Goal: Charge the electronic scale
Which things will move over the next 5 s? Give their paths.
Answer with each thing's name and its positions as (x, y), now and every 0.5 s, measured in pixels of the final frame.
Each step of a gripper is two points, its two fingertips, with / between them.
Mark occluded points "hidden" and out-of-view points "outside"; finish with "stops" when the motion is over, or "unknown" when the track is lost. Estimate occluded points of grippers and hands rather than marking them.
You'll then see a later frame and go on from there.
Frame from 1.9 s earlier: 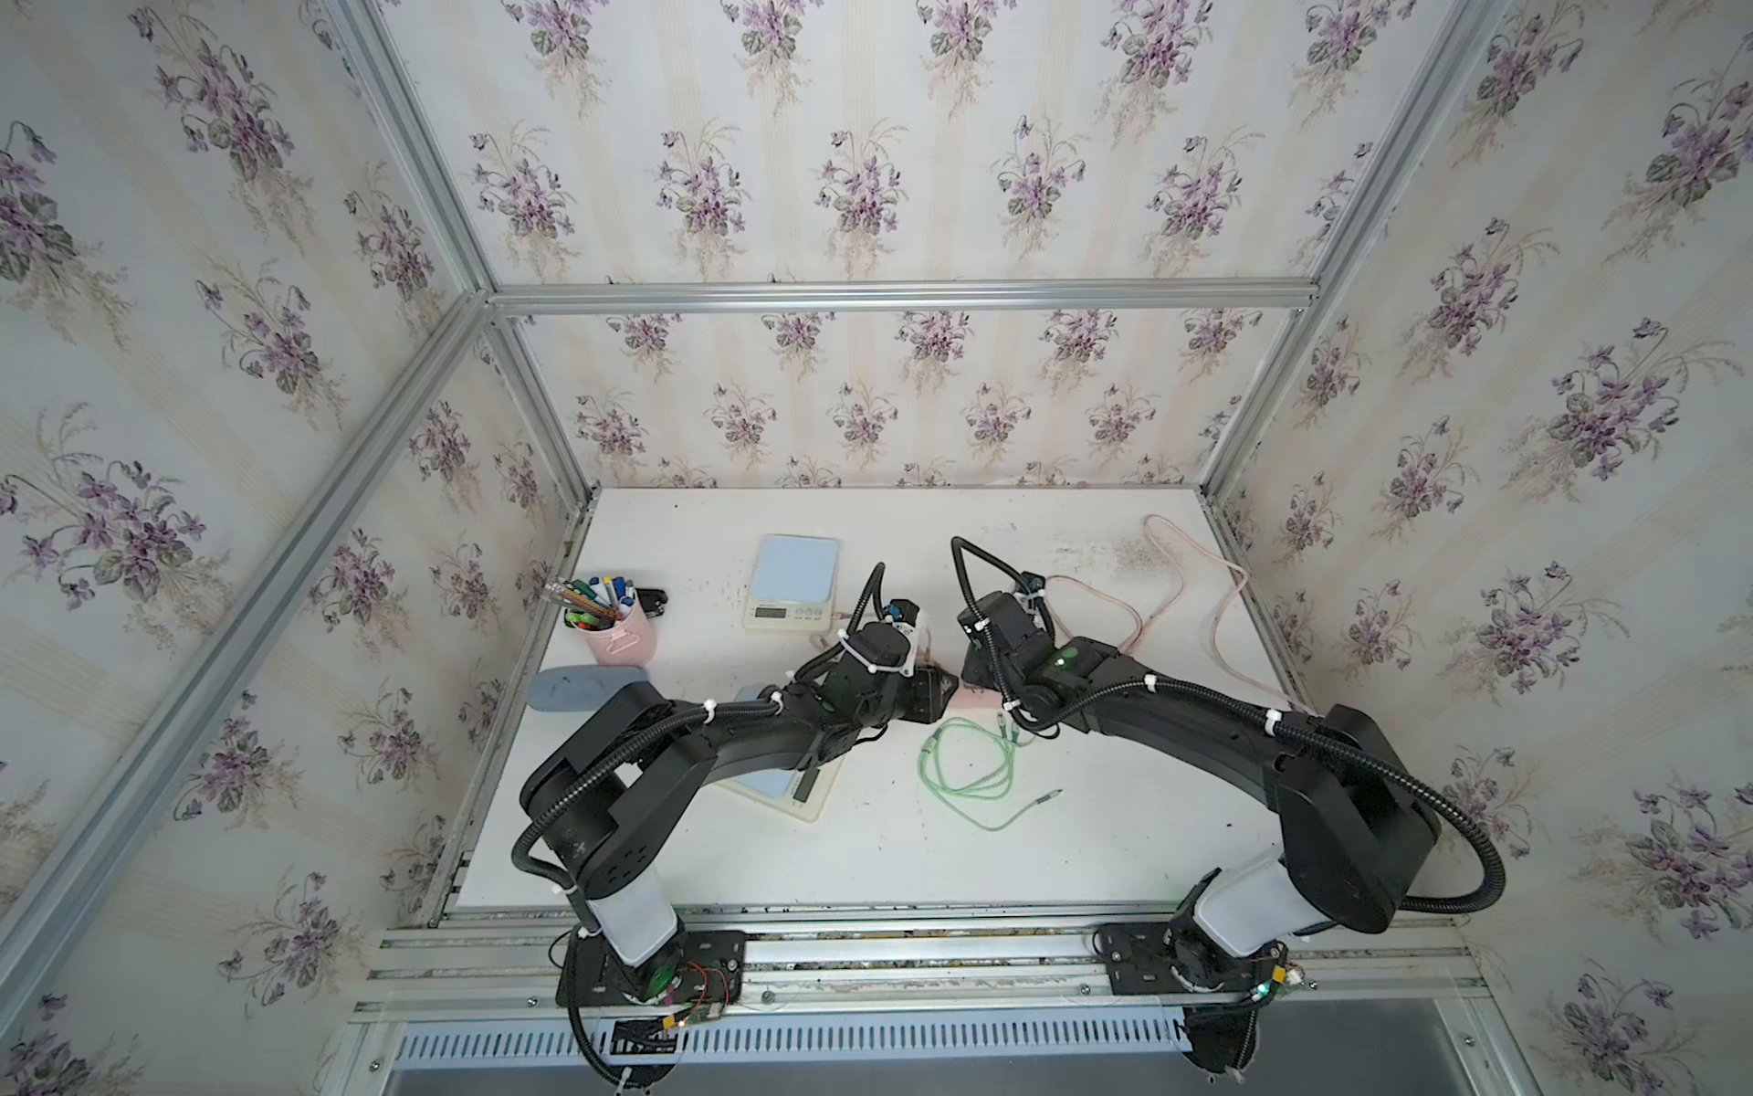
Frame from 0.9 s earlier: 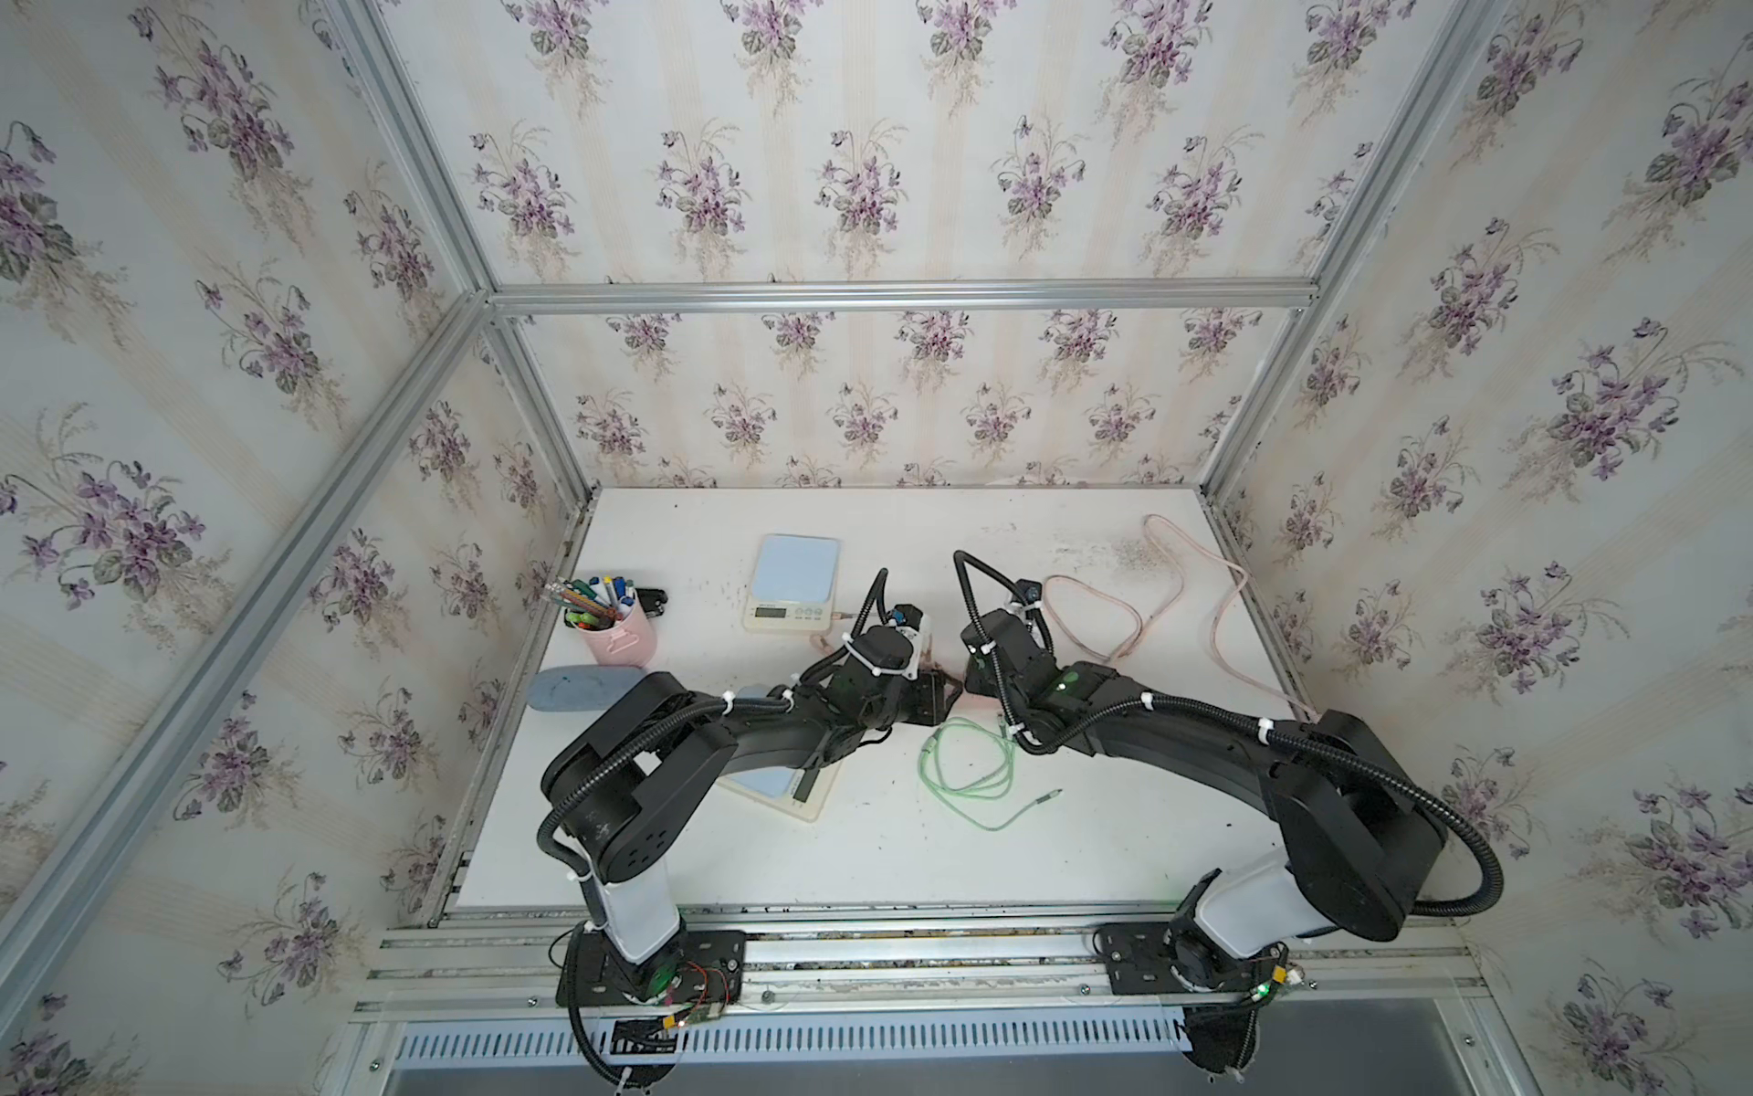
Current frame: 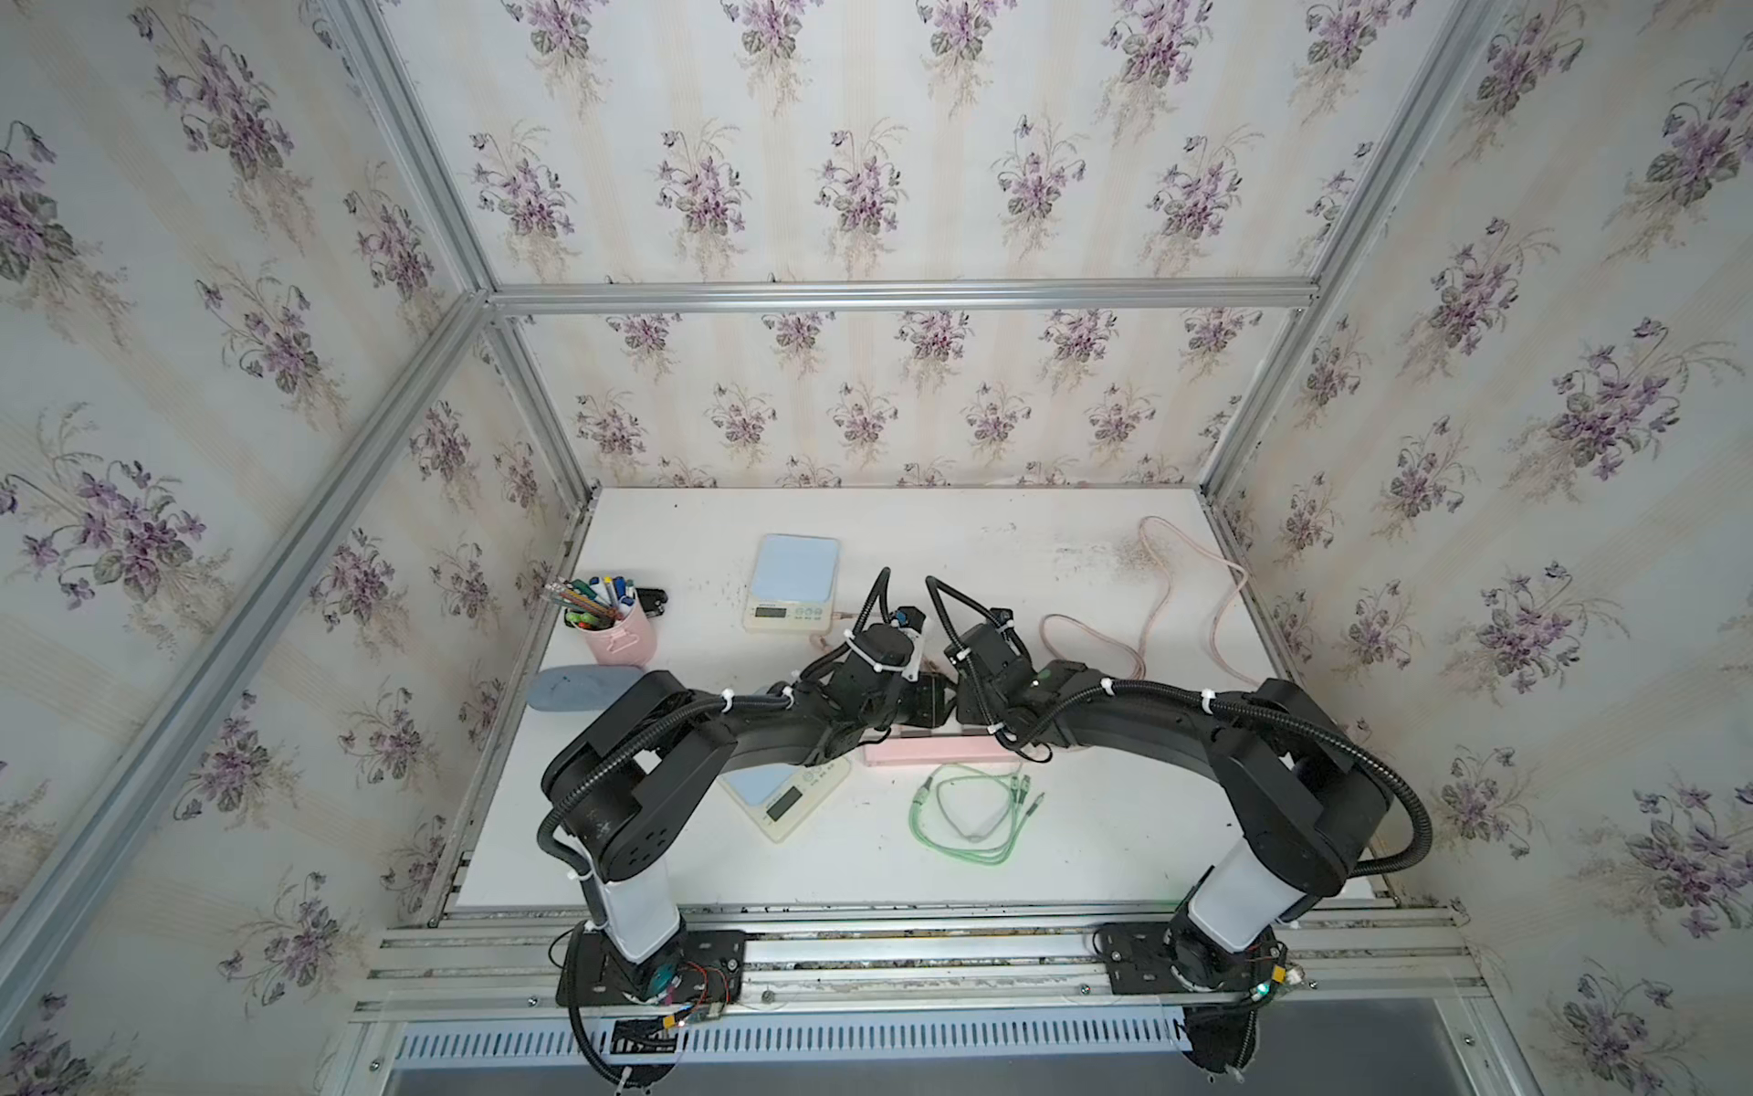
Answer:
pink power strip: (942, 745) (967, 663) (961, 677) (961, 685) (960, 675) stops
robot's left gripper: (941, 692)/(962, 694) (939, 667)/(964, 673) (914, 678)/(937, 680) (917, 674)/(940, 675) (909, 648)/(935, 649) (897, 659)/(925, 662) (885, 682)/(914, 692) (894, 717)/(924, 733) stops
robot's right gripper: (983, 691)/(985, 691) (994, 608)/(996, 608) (997, 630)/(998, 630) (1004, 646)/(1005, 646) (999, 626)/(1001, 625) (990, 622)/(1025, 618) (973, 671)/(1002, 665) (1020, 753)/(1029, 756) (1018, 780)/(1032, 785) (1014, 787)/(1030, 791) (1018, 777)/(1021, 777)

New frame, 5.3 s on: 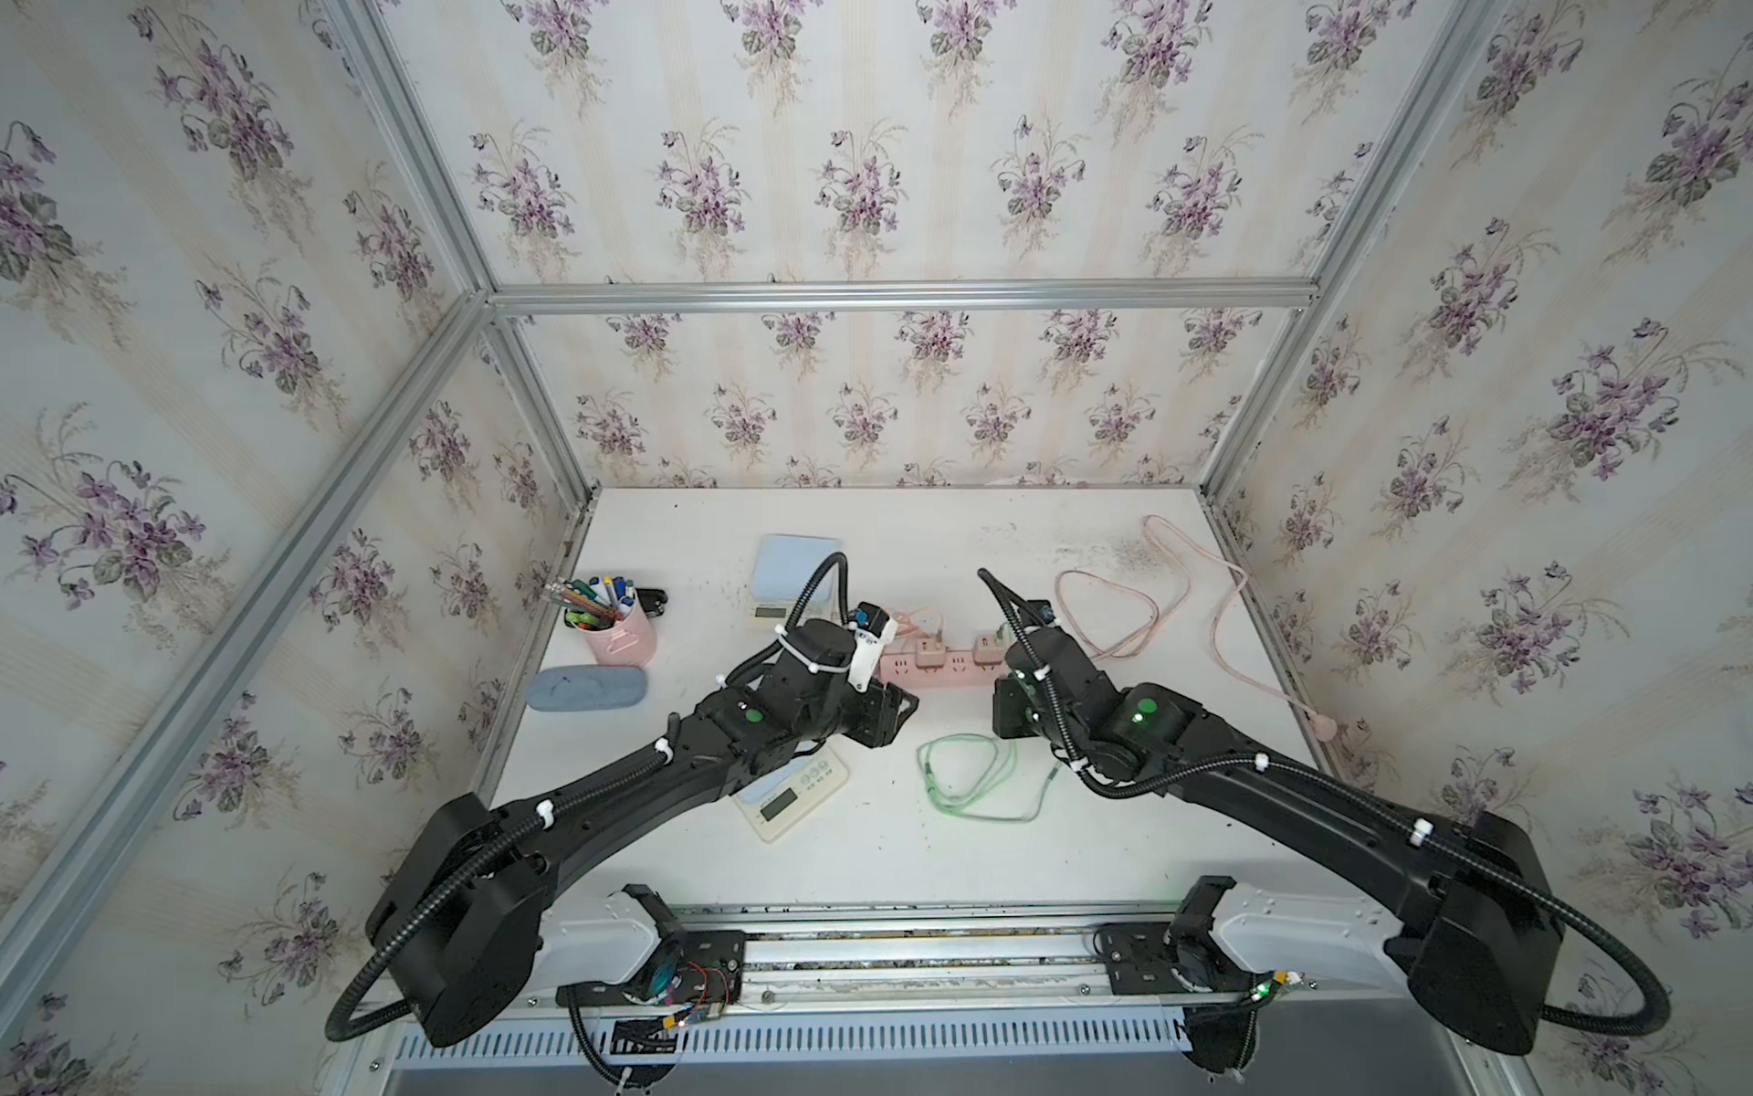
green charging cable: (978, 773) (968, 738) (958, 715) (950, 710) (955, 720) (961, 728) (952, 720) (951, 715) (954, 714) (956, 712) (949, 747)
robot's left gripper: (884, 690)/(916, 703) (911, 656)/(937, 669) (946, 675)/(966, 687) (959, 676)/(960, 677) (930, 658)/(949, 668) (945, 660)/(960, 673) (968, 659)/(968, 659) (964, 656)/(964, 657) (968, 664)/(969, 665) (933, 663)/(952, 676) (758, 740)/(802, 723)
robot's right gripper: (1004, 688)/(1006, 688) (961, 625)/(963, 624) (943, 629)/(945, 628) (960, 618)/(961, 618) (955, 626)/(956, 625) (939, 627)/(941, 626) (938, 630)/(948, 624) (942, 638)/(959, 627) (928, 629)/(936, 622) (944, 623)/(945, 622) (887, 698)/(888, 696)

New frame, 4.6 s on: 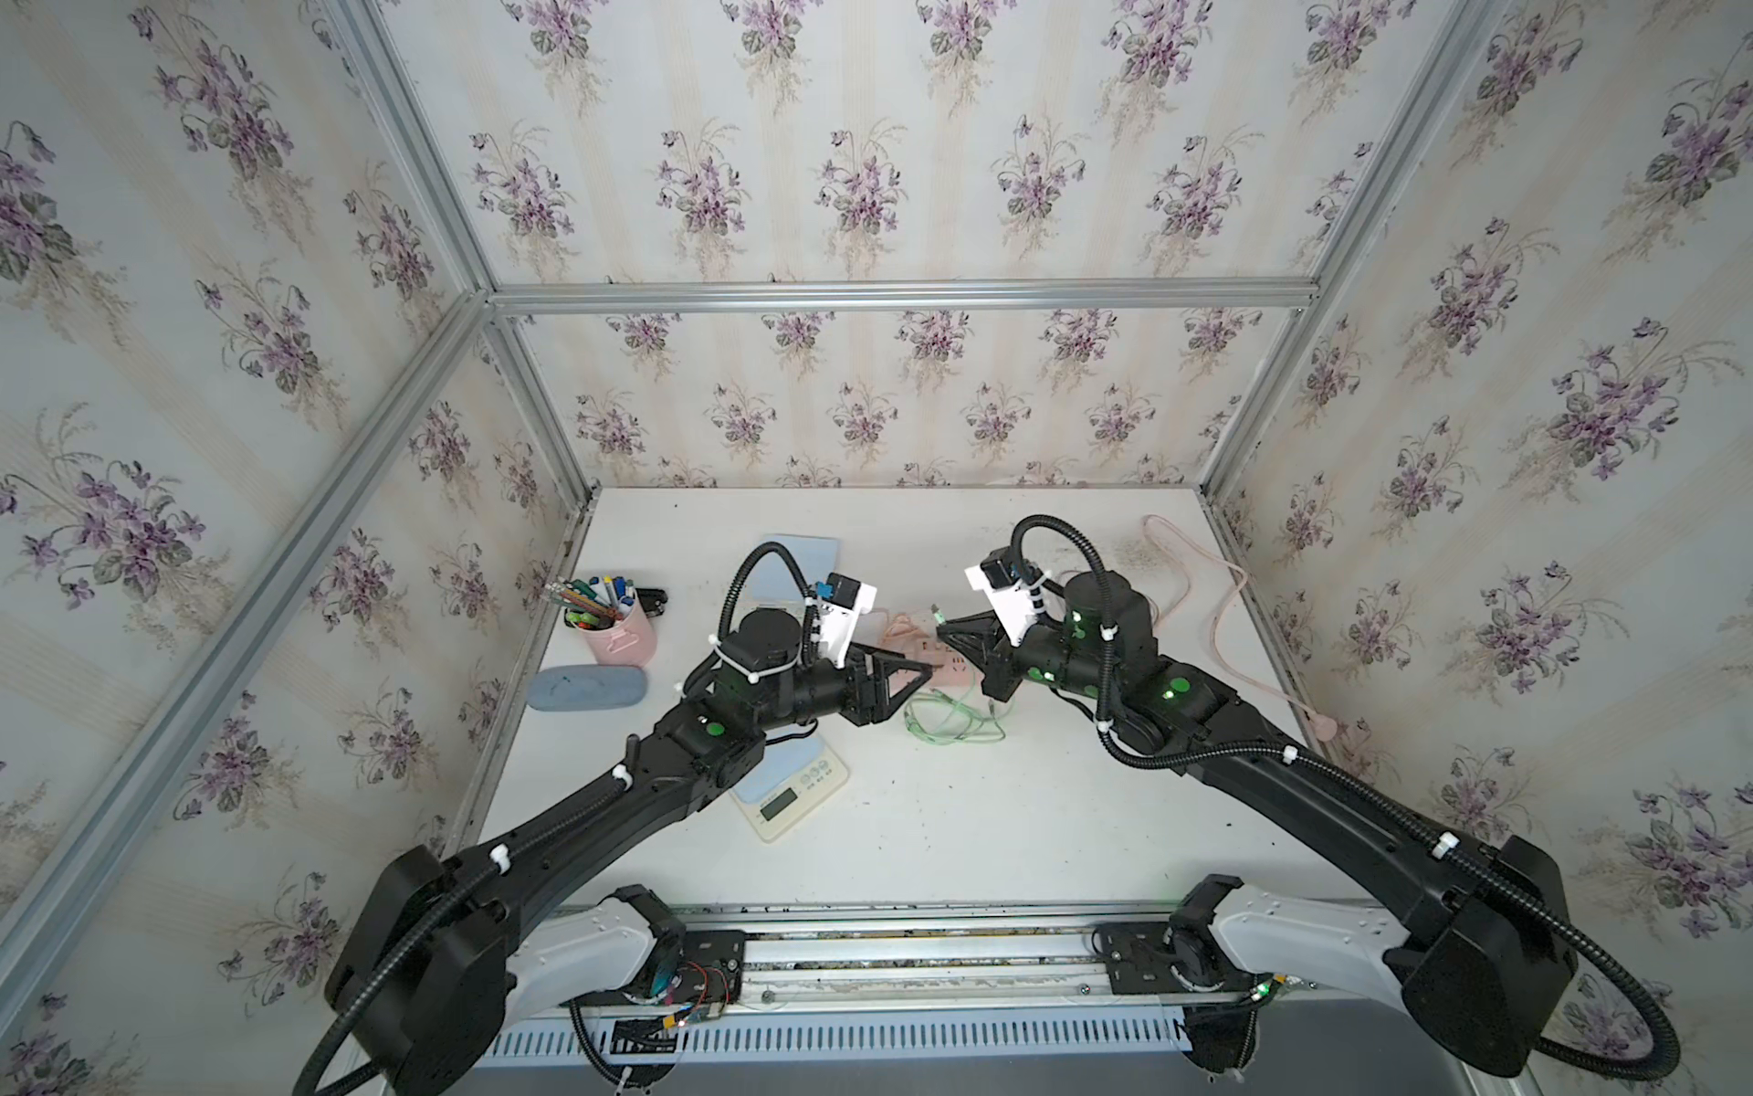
green charging cable: (953, 712) (948, 756) (951, 777) (955, 801) (959, 821) stops
robot's left gripper: (905, 660)/(930, 671) (738, 767)/(784, 742) (720, 789)/(772, 749) (739, 735)/(781, 710) (735, 792)/(779, 765) stops
robot's right gripper: (940, 630)/(942, 629) (873, 703)/(874, 701) (865, 754)/(865, 752) (869, 789)/(869, 787) (874, 813)/(875, 811) stops

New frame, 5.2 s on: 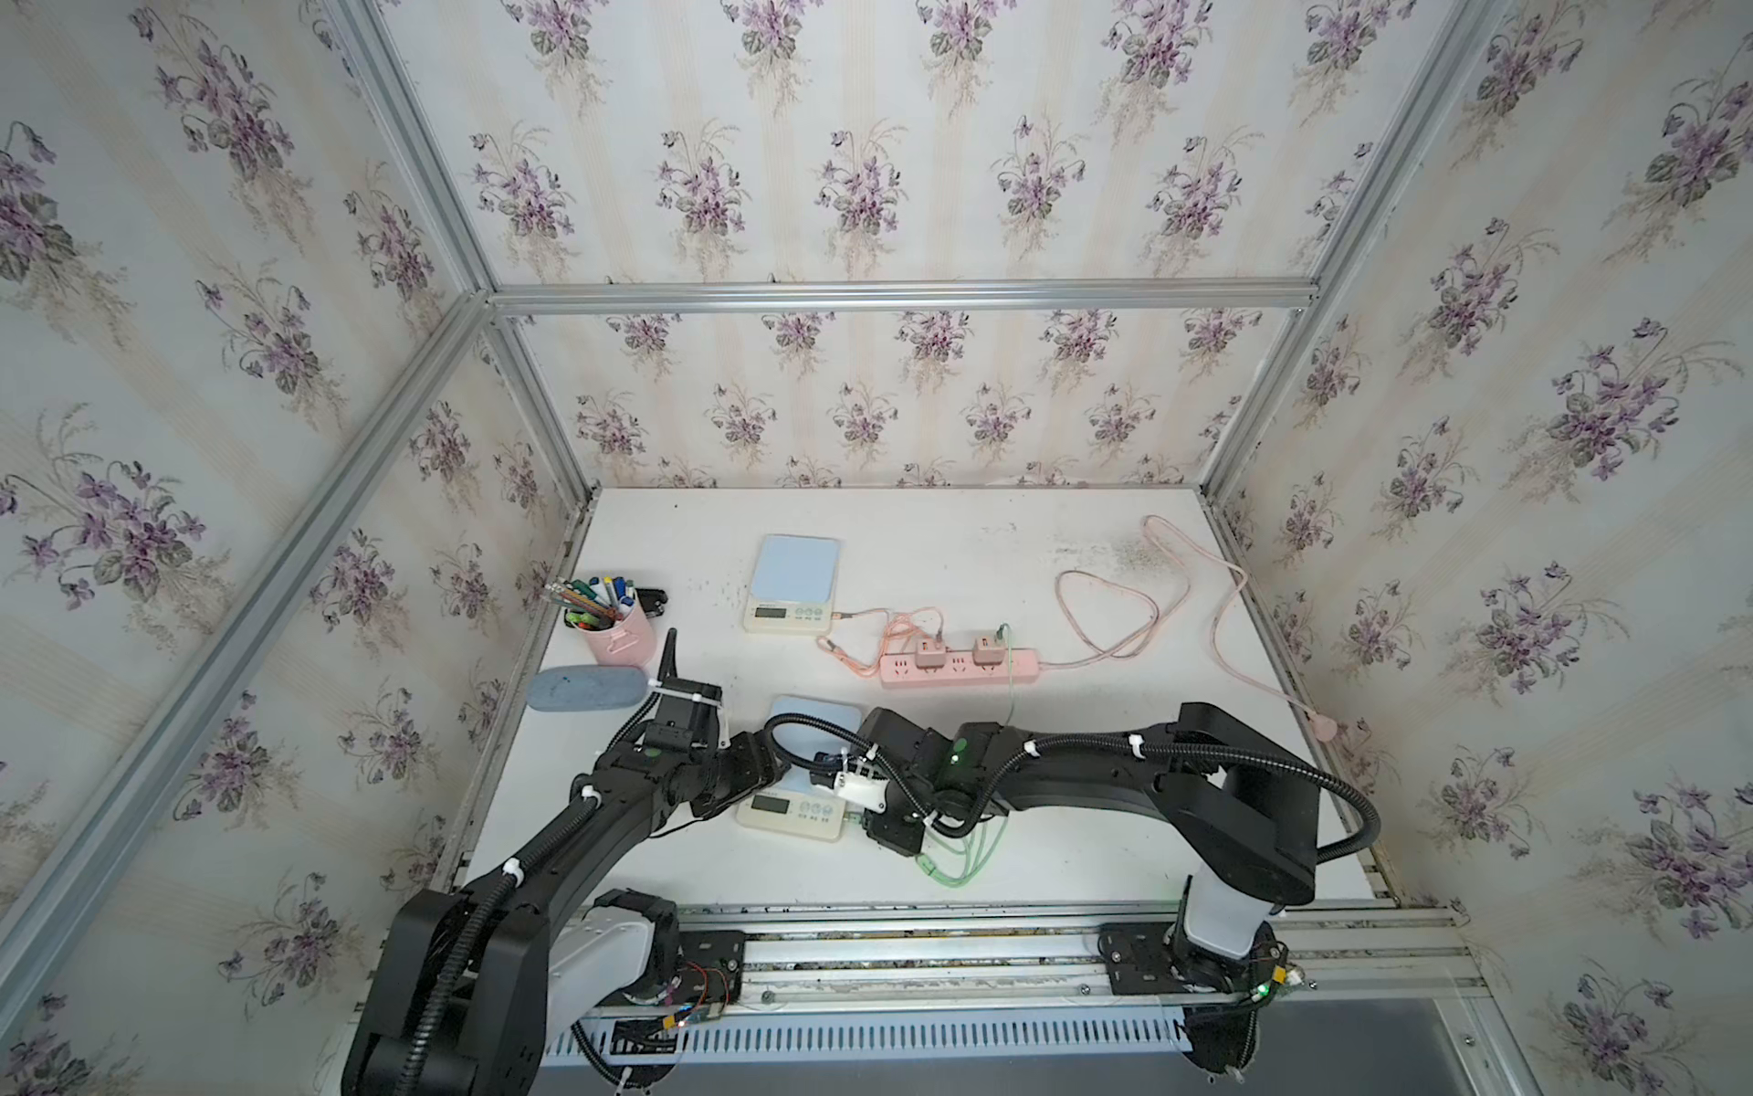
robot's left gripper: (749, 794)/(790, 770) (749, 799)/(789, 778) (755, 800)/(793, 780) (759, 809)/(793, 788) (761, 811)/(795, 790) (763, 811)/(798, 790) (763, 814)/(798, 792) (756, 806)/(796, 778) (694, 640)/(770, 636) (681, 675)/(751, 683) (681, 661)/(748, 665)
robot's right gripper: (866, 825)/(866, 823) (868, 826)/(869, 824) (875, 821)/(876, 820) (881, 830)/(882, 828) (882, 832)/(883, 831) (882, 833)/(882, 831) (880, 834)/(881, 832) (861, 801)/(872, 775) (1014, 626)/(1087, 601) (1150, 642)/(1225, 663) (1123, 645)/(1193, 659)

